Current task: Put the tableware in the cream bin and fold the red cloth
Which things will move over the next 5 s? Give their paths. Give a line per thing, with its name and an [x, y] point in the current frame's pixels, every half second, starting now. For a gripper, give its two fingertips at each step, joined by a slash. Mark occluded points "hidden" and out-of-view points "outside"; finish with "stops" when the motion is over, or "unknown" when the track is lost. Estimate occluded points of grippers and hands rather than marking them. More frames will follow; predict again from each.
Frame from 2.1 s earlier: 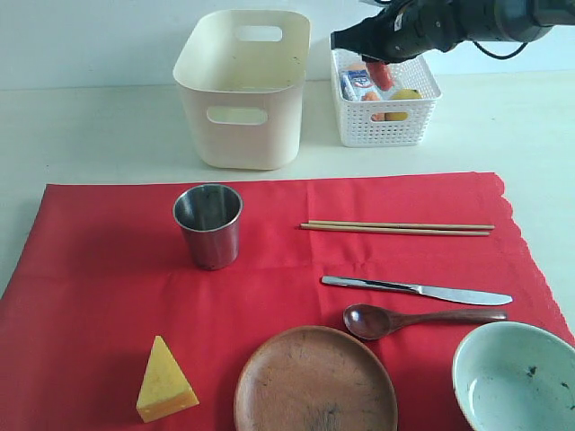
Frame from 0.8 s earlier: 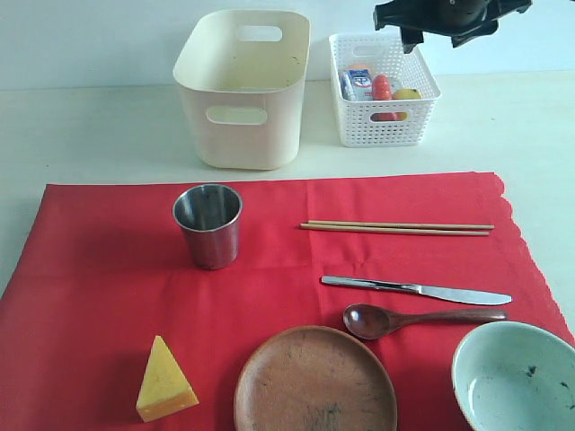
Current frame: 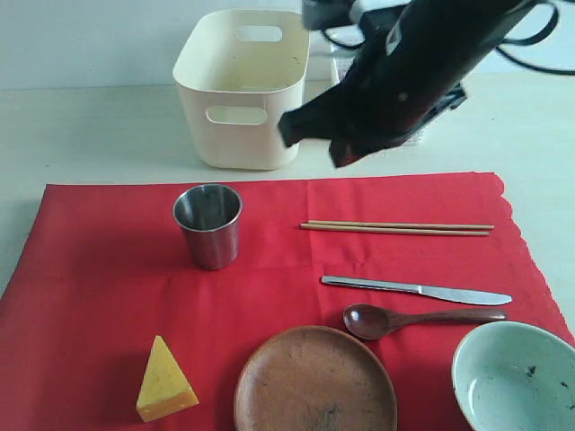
yellow cheese wedge: [165, 383] [165, 383] [165, 381] [164, 374] [182, 296] [238, 174] [325, 104] [378, 60] [368, 73] [364, 77] [361, 83]
robot's right gripper: [331, 163]/[331, 163] [190, 320]/[214, 304] [109, 416]/[181, 348] [145, 420]/[190, 370] [127, 349]/[178, 302] [202, 179]/[250, 157] [309, 75]/[354, 65] [349, 59]/[389, 55] [338, 76]/[376, 71] [337, 76]/[374, 71] [332, 78]/[382, 72]

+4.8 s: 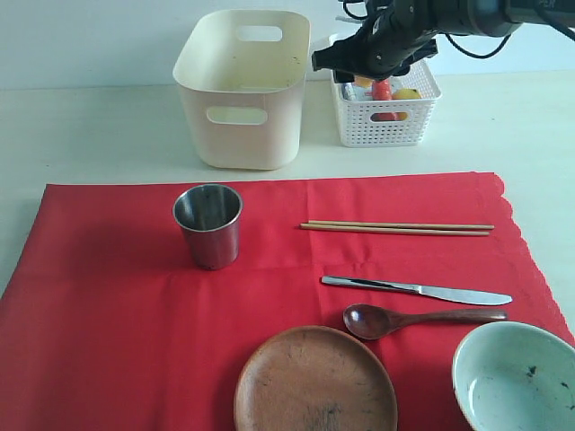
yellow cheese wedge: [363, 78] [358, 91] [355, 99] [355, 99] [355, 99] hidden hidden hidden hidden [355, 99] [355, 99]
steel cup: [208, 226] [208, 226] [208, 226] [208, 226] [208, 226] [208, 226] [208, 226] [208, 226] [199, 204] [200, 147] [227, 91]
robot's right gripper: [336, 78]/[373, 73] [349, 33]/[406, 26] outside [350, 50]/[351, 50] [234, 160]/[244, 158] [212, 209]/[252, 195] [211, 214]/[250, 199] [227, 210]/[235, 207] [224, 186]/[227, 185] [206, 104]/[210, 103] [261, 14]/[265, 13]

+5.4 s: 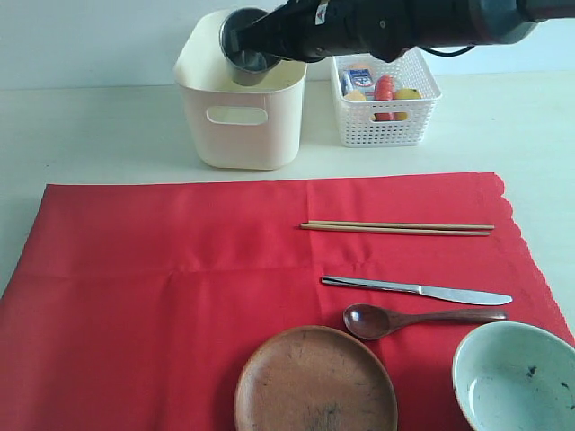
steel cup: [249, 47] [250, 61] [251, 76] stops
brown wooden plate: [315, 393] [315, 393] [315, 393] [315, 393] [315, 393] [315, 393] [315, 393] [315, 393] [314, 393] [306, 391] [266, 356]
robot's right gripper: [271, 37]/[274, 37] [251, 46]/[289, 39] [259, 28]/[299, 21] [345, 94]/[345, 94] [339, 254]/[340, 254] [356, 345]/[396, 322] [349, 367]/[388, 344] [333, 351]/[371, 330] [337, 365]/[374, 344] [347, 356]/[360, 349] [324, 330]/[330, 328]

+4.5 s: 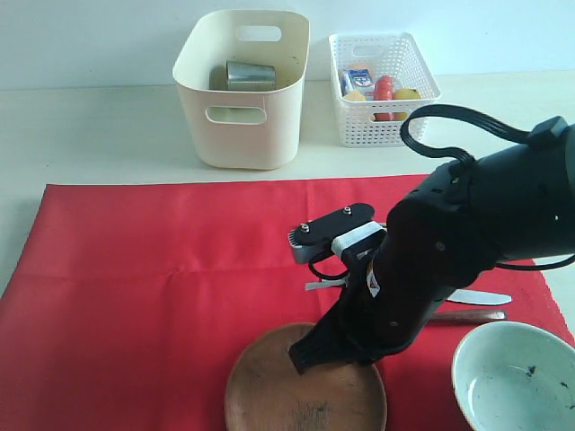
brown wooden plate: [306, 391] [266, 356] [236, 336] [233, 339] [241, 338] [243, 331] [233, 336] [220, 348] [210, 340] [195, 266] [176, 156]
robot's right gripper: [347, 356]/[360, 349] [324, 330]/[330, 328] [279, 272]/[283, 271] [285, 293]/[289, 292] [276, 300]/[319, 285] [264, 334]/[308, 316] [260, 335]/[304, 318] [268, 338]/[300, 325] [263, 307]/[270, 305] [262, 256]/[269, 257] [249, 151]/[254, 154]

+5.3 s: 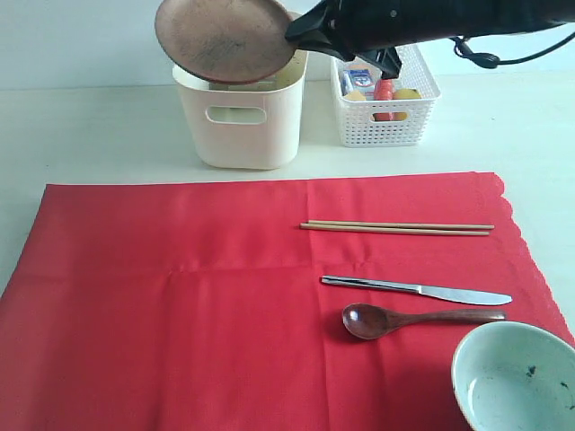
brown wooden plate: [226, 37] [241, 94] [246, 117] stops
dark wooden spoon: [419, 320] [419, 320] [419, 320] [419, 320] [419, 320] [419, 320] [419, 320] [419, 319] [416, 311] [401, 285] [300, 75]
robot's right gripper: [286, 38]/[290, 42] [297, 23]/[302, 28] [284, 10]/[315, 29] [370, 81]/[371, 81] [418, 156]/[419, 156] [442, 210]/[450, 208] [390, 298]/[421, 270] [402, 337]/[424, 299] [409, 335]/[420, 303] [398, 298]/[400, 291] [296, 92]/[301, 87]

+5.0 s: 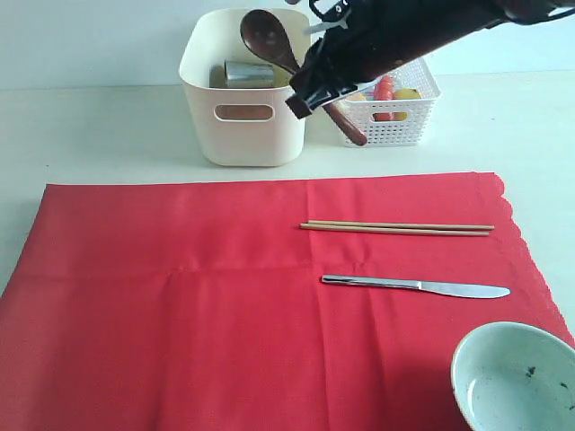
dark wooden spoon: [300, 75] [280, 49] [267, 27] [259, 54] [244, 103] hidden hidden hidden hidden hidden hidden
robot's right gripper: [296, 92]/[301, 87] [266, 42]/[270, 39] [257, 24]/[260, 22] [257, 15]/[268, 11] [232, 18]/[272, 6] [262, 60]/[292, 45] [330, 120]/[330, 120] [367, 193]/[367, 193] [390, 222]/[390, 221] [396, 234]/[397, 234] [387, 242]/[407, 226]

